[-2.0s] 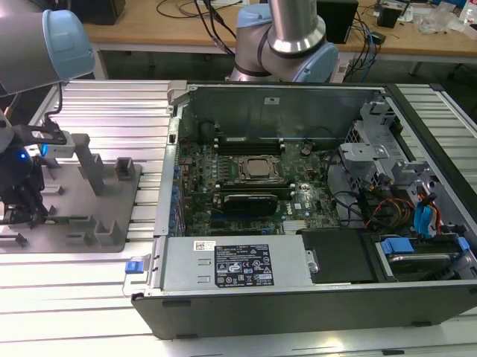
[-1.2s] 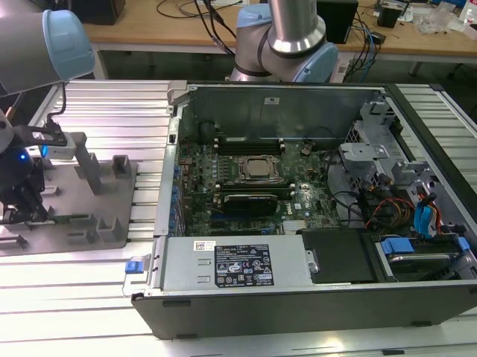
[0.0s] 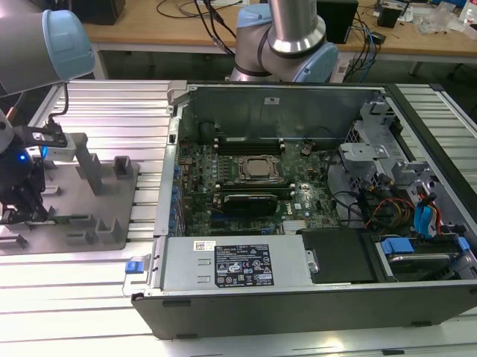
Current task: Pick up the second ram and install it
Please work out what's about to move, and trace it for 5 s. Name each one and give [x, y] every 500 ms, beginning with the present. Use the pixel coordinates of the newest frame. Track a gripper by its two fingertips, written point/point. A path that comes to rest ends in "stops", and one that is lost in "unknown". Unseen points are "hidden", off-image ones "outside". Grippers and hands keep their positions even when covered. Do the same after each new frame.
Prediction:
green RAM stick: [47, 220] [46, 220] [45, 219] [45, 219] [45, 218] [43, 216] [40, 212] [35, 204] [29, 195] [22, 186] [16, 179]
gripper: [44, 228]/[44, 228] [44, 228]/[44, 228] [43, 227]/[43, 227] [43, 227]/[43, 227] [42, 226]/[42, 226] [42, 226]/[42, 226] [38, 221]/[38, 221] [32, 213]/[32, 213] [26, 206]/[26, 206] [19, 197]/[19, 197] [14, 190]/[14, 190]

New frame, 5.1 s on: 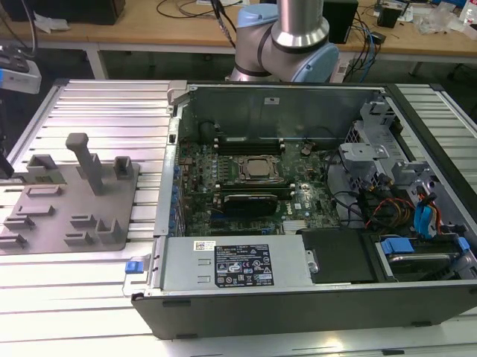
green RAM stick: [15, 178] [10, 171] [5, 165] [1, 160] [1, 150] [0, 141] [0, 131] [0, 122] [0, 114] [0, 108] [0, 108]
gripper: [13, 189]/[13, 189] [9, 184]/[9, 184] [4, 178]/[4, 178] outside outside outside outside outside outside outside outside

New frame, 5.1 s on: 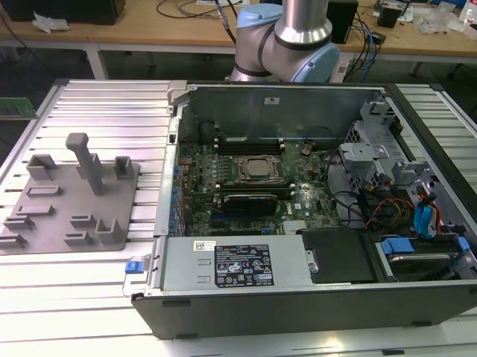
green RAM stick: [0, 108] [0, 108] [6, 109] [21, 109] [36, 109] [48, 110] [58, 111] [70, 111] [82, 112] [94, 112] [111, 113]
gripper: outside outside [4, 123]/[4, 123] [22, 123]/[22, 123] [35, 123]/[35, 123] [47, 124]/[47, 124] [57, 124]/[57, 124] [66, 124]/[66, 124] [78, 125]/[78, 125] [90, 126]/[90, 126] [106, 126]/[106, 126]

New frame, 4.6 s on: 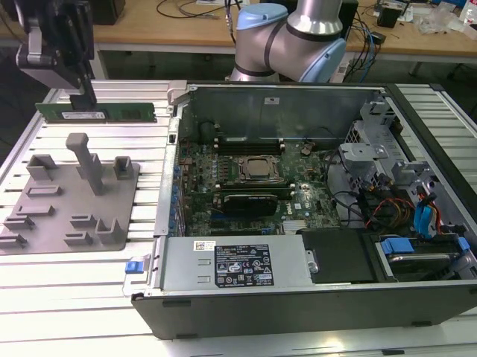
green RAM stick: [96, 112] [115, 113] [134, 114] [153, 115] [172, 115] [192, 116] [212, 117] [234, 118] [246, 124] [252, 128] [253, 129]
gripper: [93, 126]/[93, 126] [109, 126]/[109, 126] [129, 127]/[129, 127] [151, 127]/[151, 127] [164, 127]/[164, 127] [183, 128]/[183, 128] [202, 129]/[202, 129] [220, 129]/[220, 129] [237, 131]/[237, 131] [242, 138]/[242, 138] [244, 138]/[244, 138]

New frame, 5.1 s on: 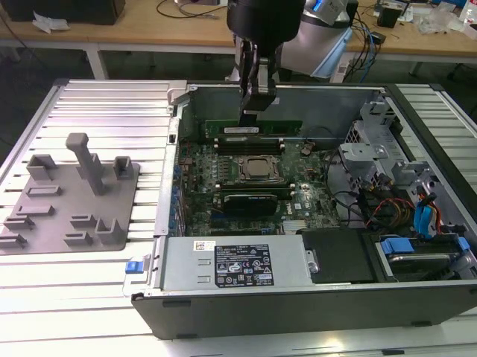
green RAM stick: [253, 129] [254, 126] [254, 124] [255, 121] [255, 127] [256, 133] [256, 139] [256, 144] [256, 147] [256, 152] [256, 154]
gripper: [244, 138]/[244, 138] [245, 136]/[245, 136] [245, 133]/[245, 133] [245, 130]/[245, 130] [245, 137]/[245, 137] [246, 143]/[246, 143] [247, 147]/[247, 147] [248, 151]/[248, 151] [248, 153]/[248, 153] [247, 159]/[247, 159] [247, 161]/[247, 161]

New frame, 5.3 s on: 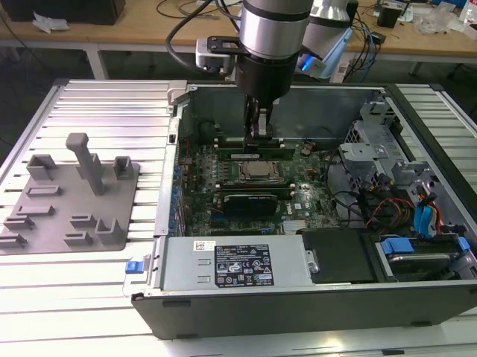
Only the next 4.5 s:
green RAM stick: [256, 155] [255, 156] [255, 157] [255, 158] [255, 159] [255, 161] [255, 164] [254, 167] [254, 169] [253, 172]
gripper: [247, 161]/[247, 161] [247, 162]/[247, 162] [247, 162]/[247, 162] [247, 164]/[247, 164] [246, 165]/[246, 165] [246, 167]/[246, 167] [246, 170]/[246, 170] [246, 173]/[246, 173] [245, 176]/[245, 176] [245, 178]/[245, 178]

